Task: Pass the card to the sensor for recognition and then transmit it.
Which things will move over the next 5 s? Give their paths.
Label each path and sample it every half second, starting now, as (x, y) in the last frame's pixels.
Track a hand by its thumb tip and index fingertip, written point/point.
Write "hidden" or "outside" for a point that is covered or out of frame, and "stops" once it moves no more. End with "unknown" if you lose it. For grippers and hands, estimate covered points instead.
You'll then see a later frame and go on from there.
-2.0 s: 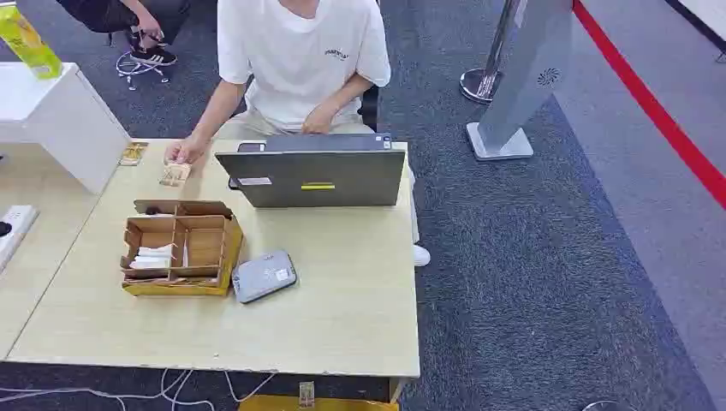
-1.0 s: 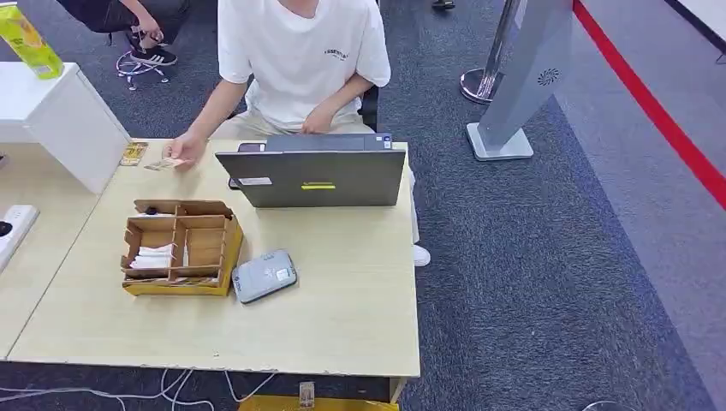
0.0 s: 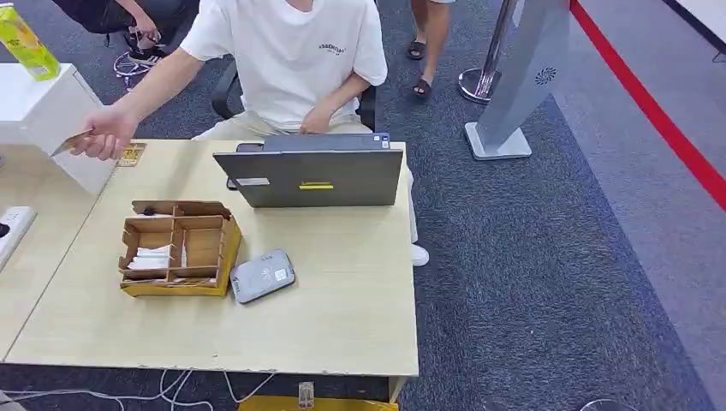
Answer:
tan printed card: (70, 143) (38, 171) (21, 190) (25, 199) (74, 189) (123, 178) (282, 200) (298, 219) (276, 240) (253, 261) (231, 277)
robot hand: outside outside outside (18, 210)/(12, 202) (65, 199)/(61, 188) (113, 187)/(110, 175) (264, 209)/(265, 198) (281, 227)/(284, 213) (261, 247)/(263, 235) (241, 268)/(241, 257) (220, 283)/(220, 273)
human hand on the left: (79, 134)/(70, 148) (45, 163)/(40, 173) (30, 182)/(27, 192) (45, 187)/(44, 199) (134, 164)/(132, 175) (222, 141)/(220, 150) stops
human hand on the right: (303, 127)/(306, 136) (303, 127)/(306, 136) (303, 127)/(306, 136) (303, 127)/(306, 136) (303, 127)/(306, 136) (303, 127)/(306, 136) (297, 125)/(301, 134) (289, 126)/(294, 134) stops

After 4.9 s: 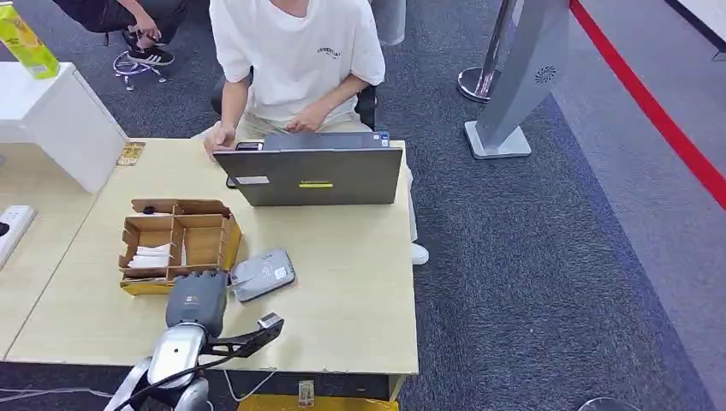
tan printed card: (235, 278) (215, 272) (223, 272) (239, 275) (254, 280) (252, 293) (245, 261) (240, 246) (205, 175) (170, 107) (167, 110)
robot hand: (225, 284)/(225, 275) (204, 277)/(203, 267) (213, 277)/(213, 267) (230, 279)/(232, 268) (247, 283)/(250, 272) (242, 296)/(246, 284) (236, 254)/(235, 242) (233, 238)/(231, 225) (197, 175)/(194, 163) (161, 115)/(157, 102) (159, 115)/(156, 101)
human hand on the left: (219, 143)/(218, 152) (219, 143)/(218, 152) (219, 143)/(217, 152) (218, 143)/(216, 152) (218, 143)/(216, 152) (218, 143)/(216, 152) (212, 145)/(210, 157) (208, 146)/(207, 158) (187, 143)/(189, 162) (165, 136)/(170, 163) (162, 119)/(167, 149)

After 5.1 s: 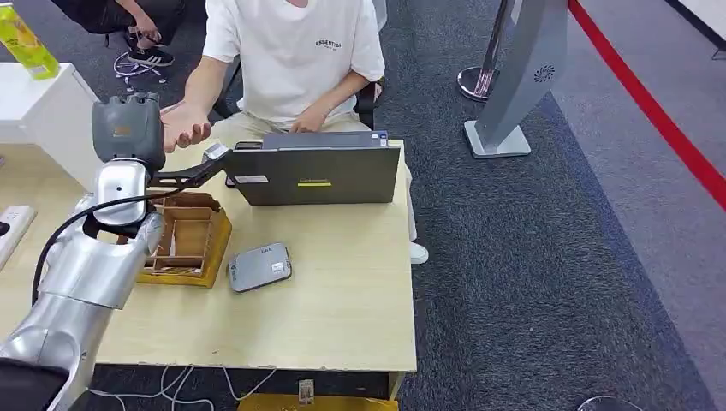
tan printed card: (167, 110) (169, 128) hidden hidden hidden (177, 174) stops
robot hand: (159, 115)/(155, 101) (168, 142)/(159, 79) (197, 166)/(193, 90) (191, 224)/(191, 149) (180, 287)/(183, 216) (172, 328)/(174, 259) (169, 305)/(161, 238) (170, 288)/(157, 222) (179, 287)/(169, 222) stops
human hand on the left: (161, 115)/(166, 145) (167, 123)/(169, 140) (183, 156)/(174, 159) (186, 166)/(171, 168) (188, 172)/(166, 174) (188, 175)/(163, 178) (184, 172)/(165, 176) (181, 169)/(167, 175) (180, 167)/(169, 175) (179, 165)/(170, 173) (182, 163)/(175, 171)
human hand on the right: (294, 126)/(297, 134) (294, 126)/(297, 134) (293, 126)/(296, 134) (281, 84)/(280, 90) (268, 36)/(262, 40) (257, 0)/(247, 3) (251, 0)/(241, 3) (248, 0)/(237, 2) stops

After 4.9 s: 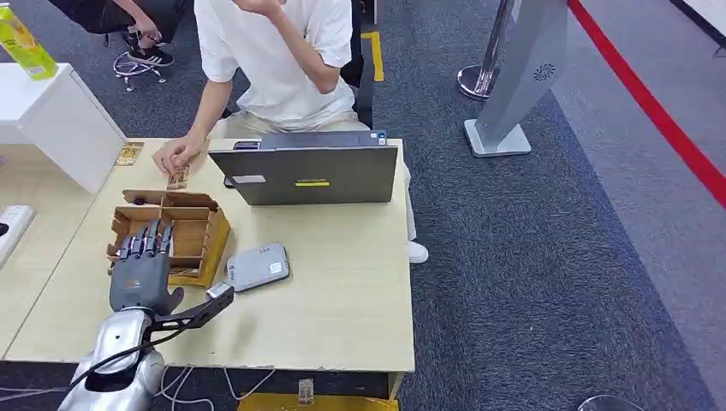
dark and gold printed card: (178, 271) (178, 271) (178, 271) (178, 271) (179, 271) (182, 265) (165, 221) (133, 155) (109, 105) (118, 120) (142, 148)
robot hand: (179, 291)/(170, 226) (177, 290)/(166, 225) (175, 289)/(162, 224) (174, 282)/(166, 236) (175, 276)/(179, 260) (176, 268)/(178, 257) (157, 225)/(155, 213) (125, 162)/(122, 149) (101, 111)/(95, 93) (106, 112)/(85, 62) (113, 116)/(80, 40)
human hand on the left: (178, 165)/(171, 173) (192, 157)/(187, 167) (205, 150)/(202, 161) (212, 146)/(210, 160) (211, 148)/(210, 161) (208, 149)/(207, 159) (196, 147)/(197, 159) (179, 142)/(182, 160) (160, 136)/(165, 157) (136, 126)/(137, 144) (140, 139)/(132, 154)
human hand on the right: (245, 0)/(233, 0) (249, 0)/(237, 0) (254, 0)/(242, 1) (258, 0)/(246, 1) (259, 0)/(247, 2) (261, 0)/(249, 2) (268, 31)/(260, 35) (277, 83)/(275, 89) (284, 124)/(286, 132) stops

